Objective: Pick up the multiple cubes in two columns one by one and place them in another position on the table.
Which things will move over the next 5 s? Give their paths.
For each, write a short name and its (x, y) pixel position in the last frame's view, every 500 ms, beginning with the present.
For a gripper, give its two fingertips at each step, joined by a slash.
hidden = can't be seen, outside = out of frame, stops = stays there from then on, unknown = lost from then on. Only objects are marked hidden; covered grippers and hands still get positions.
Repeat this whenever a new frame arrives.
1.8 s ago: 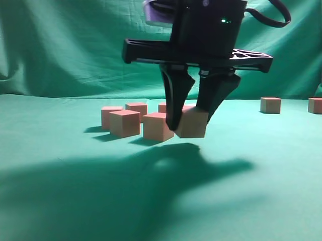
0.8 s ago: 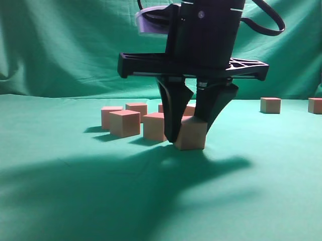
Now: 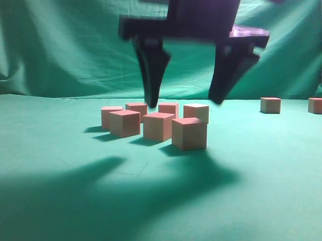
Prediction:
black gripper: (152, 107)/(216, 103) outside outside (321, 73)/(321, 73) (317, 93)/(321, 93) (317, 110)/(321, 109) (321, 113)/(321, 112) outside outside outside (183, 123)/(209, 116)

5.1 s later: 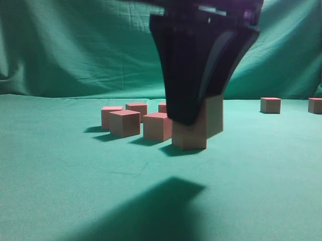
pink cube: (199, 116) (183, 139) (188, 140) (188, 143) stops
black gripper: (183, 123)/(209, 116) (168, 146)/(192, 137) (174, 147)/(198, 138) (174, 148)/(198, 139) (174, 152)/(205, 138) (172, 132)/(219, 111) (170, 66)/(223, 55) outside (266, 54)/(306, 52) (251, 102)/(287, 102) (248, 109)/(278, 108)

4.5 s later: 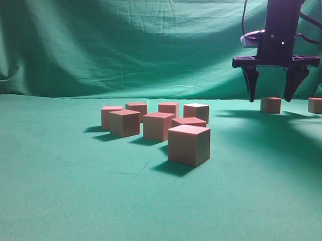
pink cube: (270, 105) (270, 105) (269, 89) hidden hidden hidden (240, 2) (189, 45) (121, 107) (123, 142) (125, 147)
black gripper: (251, 102)/(287, 101) (248, 109)/(279, 108) (257, 92)/(275, 88) outside outside outside (206, 9)/(247, 0) (156, 57)/(193, 47) (88, 126)/(121, 114) (91, 164)/(121, 147) (97, 167)/(125, 150)

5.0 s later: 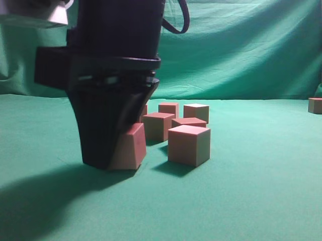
pink cube: (125, 147) (124, 149) (128, 149) (130, 149) (132, 150) stops
black gripper: (97, 167)/(125, 150) (96, 169)/(125, 151) (99, 170)/(127, 151) (101, 171)/(130, 150) (101, 175)/(133, 145) (91, 128)/(130, 106) (73, 36)/(121, 34) outside outside (318, 58)/(321, 57) (310, 80)/(321, 78)

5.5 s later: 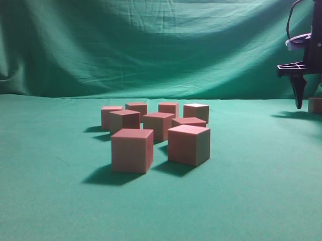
pink cube: (317, 105) (305, 82) (270, 62) (183, 48) (97, 33) (61, 70) (71, 125) (78, 137) (80, 139) (81, 143) (81, 145)
black gripper: (299, 108)/(321, 107) (294, 84)/(315, 84) (262, 63)/(284, 64) (172, 47)/(204, 51) (82, 32)/(124, 39) (44, 72)/(89, 75) (56, 129)/(95, 124) (62, 142)/(101, 135) (64, 145)/(102, 138) (53, 149)/(109, 139) (37, 153)/(118, 138)

